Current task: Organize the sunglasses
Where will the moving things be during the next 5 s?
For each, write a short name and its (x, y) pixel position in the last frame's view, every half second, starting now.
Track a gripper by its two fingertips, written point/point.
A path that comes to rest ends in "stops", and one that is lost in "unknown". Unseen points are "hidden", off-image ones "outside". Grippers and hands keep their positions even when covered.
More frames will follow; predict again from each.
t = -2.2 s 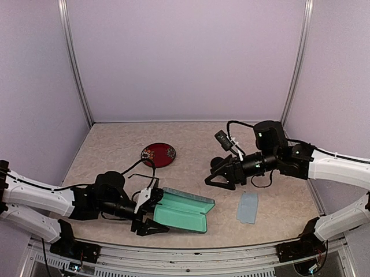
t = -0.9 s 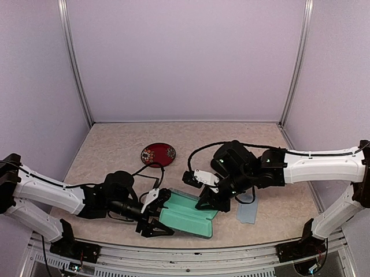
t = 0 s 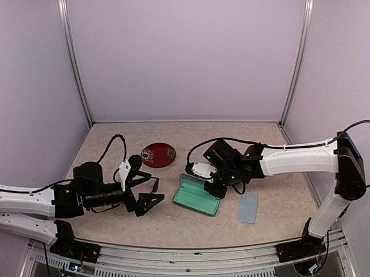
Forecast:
teal-lined glasses case: (198, 195) (192, 196) stops
robot's left gripper: (151, 177)/(163, 196) (142, 175)/(157, 191) (139, 175)/(156, 189) (130, 170)/(152, 179) (133, 172)/(155, 180) (134, 173)/(156, 181) (135, 174)/(156, 182) (136, 173)/(157, 182) (143, 171)/(162, 182) (146, 178)/(166, 191) (147, 178)/(167, 192)
robot's right gripper: (206, 189)/(207, 185) (197, 190)/(198, 186) (197, 186)/(204, 169) (233, 202)/(244, 195) (241, 222)/(250, 217) (241, 222)/(246, 220) (242, 222)/(243, 222) (239, 217)/(240, 217) (235, 211)/(238, 210) (236, 220)/(242, 216) (238, 223)/(243, 220)

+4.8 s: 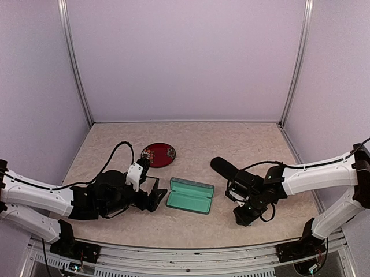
light blue cleaning cloth: (246, 211) (246, 211) (246, 211) (246, 211) (246, 211) (246, 211) (246, 211) (246, 211) (245, 212) (240, 214) (221, 222)
robot's left gripper: (147, 178)/(167, 191) (147, 180)/(166, 193) (147, 180)/(167, 194) (148, 181)/(168, 195) (148, 181)/(168, 195) (149, 182)/(168, 196) stops
robot's right gripper: (238, 222)/(243, 218) (241, 222)/(242, 221) (239, 220)/(239, 220) (237, 223)/(242, 219) (239, 221)/(240, 220) (235, 220)/(235, 220) (234, 223)/(239, 219) (236, 224)/(241, 221) (238, 223)/(239, 222) (236, 222)/(236, 222) (223, 223)/(224, 223)

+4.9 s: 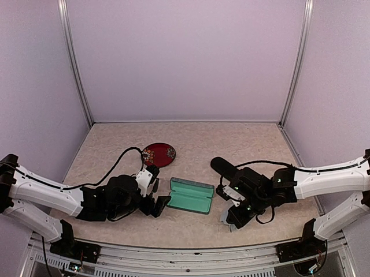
light blue cleaning cloth: (231, 217) (197, 232) (203, 235) (211, 232) (217, 231) stops
robot's left gripper: (150, 184)/(170, 198) (148, 181)/(169, 194) (146, 180)/(167, 193) (149, 183)/(170, 197) (152, 186)/(172, 200) (161, 190)/(180, 205) (171, 196)/(189, 212) (172, 196)/(191, 212) (173, 197)/(191, 214) (175, 200)/(192, 217) (180, 202)/(197, 221)
robot's right gripper: (228, 221)/(228, 221) (192, 235)/(193, 235) (213, 238)/(213, 238) (228, 231)/(228, 231) (232, 232)/(236, 228) (228, 230)/(233, 225) (223, 230)/(227, 227) (223, 229)/(228, 226) (225, 229)/(226, 227) (226, 226)/(226, 226) (226, 223)/(228, 221)

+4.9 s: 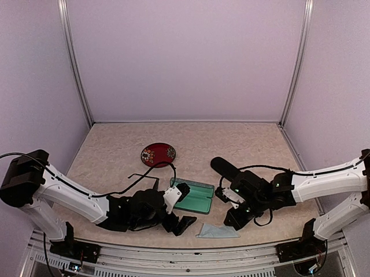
light blue cleaning cloth: (217, 231) (217, 231) (217, 231) (218, 229) (215, 222) (219, 220) (218, 231) (217, 236) stops
robot's left gripper: (179, 201)/(196, 219) (181, 202)/(197, 222) (180, 203)/(196, 222) (180, 204)/(196, 223) (185, 206)/(198, 227) (192, 206)/(202, 227) (191, 202)/(200, 224) (198, 213)/(204, 228) (210, 218)/(216, 227) (212, 223)/(216, 229) (214, 226)/(215, 228)
robot's right gripper: (225, 223)/(226, 223) (226, 226)/(230, 223) (223, 227)/(225, 226) (224, 223)/(224, 223) (222, 214)/(222, 214) (219, 207)/(219, 207) (221, 223)/(221, 223) (230, 235)/(230, 235) stops

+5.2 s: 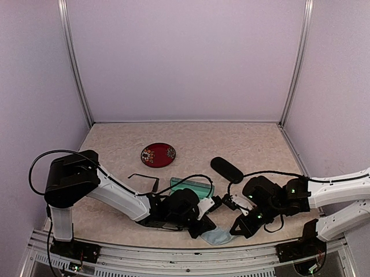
light blue cleaning cloth: (217, 235) (216, 233) (217, 224) (216, 227) (219, 231) stops
robot's left gripper: (214, 227)/(215, 228) (210, 225)/(210, 225) (210, 216)/(210, 216) (208, 220)/(209, 221) (205, 223)/(207, 226) (205, 219)/(210, 225) (214, 222)/(219, 231) (223, 224)/(224, 237) (228, 226)/(226, 237) (225, 232)/(225, 237) (220, 228)/(219, 230)
robot's right gripper: (231, 232)/(231, 232) (232, 229)/(232, 229) (230, 220)/(230, 220) (231, 218)/(232, 218) (234, 231)/(234, 231) (233, 232)/(233, 232) (232, 229)/(232, 229) stops

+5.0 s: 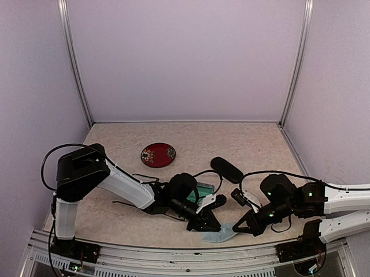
light blue cleaning cloth: (219, 233) (219, 233) (219, 233) (219, 233) (219, 232) (220, 231) (223, 230) (229, 230) (228, 232) (229, 227) (230, 224)
robot's left gripper: (219, 228)/(219, 231) (219, 225)/(218, 231) (223, 224)/(223, 231) (221, 229)/(221, 231) (218, 229)/(218, 229) (221, 226)/(221, 226) (221, 222)/(221, 223) (222, 226)/(222, 226) (222, 227)/(222, 227) (224, 218)/(224, 218) (222, 215)/(222, 215)
robot's right gripper: (234, 229)/(234, 229) (234, 229)/(234, 229) (234, 229)/(234, 228) (234, 228)/(234, 228) (234, 228)/(234, 228) (233, 224)/(233, 223) (236, 219)/(236, 219) (237, 218)/(237, 218) (238, 220)/(238, 220) (239, 216)/(239, 216) (242, 215)/(242, 215)

